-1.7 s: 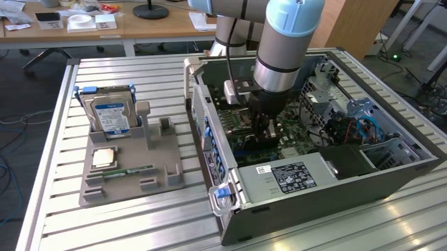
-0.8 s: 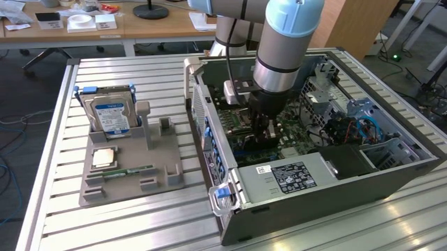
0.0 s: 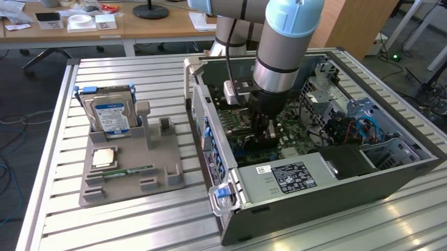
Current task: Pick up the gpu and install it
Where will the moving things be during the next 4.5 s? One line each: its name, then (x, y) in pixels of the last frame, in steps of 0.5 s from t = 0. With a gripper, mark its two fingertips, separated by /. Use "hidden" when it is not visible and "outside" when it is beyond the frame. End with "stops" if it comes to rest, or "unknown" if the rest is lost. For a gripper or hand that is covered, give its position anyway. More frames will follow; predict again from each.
gripper: (253, 140)/(255, 146) (253, 138)/(256, 148) (253, 136)/(257, 147) (254, 133)/(258, 143) (255, 129)/(259, 139) (256, 125)/(260, 135) (258, 120)/(262, 130) (259, 116)/(263, 126) stops

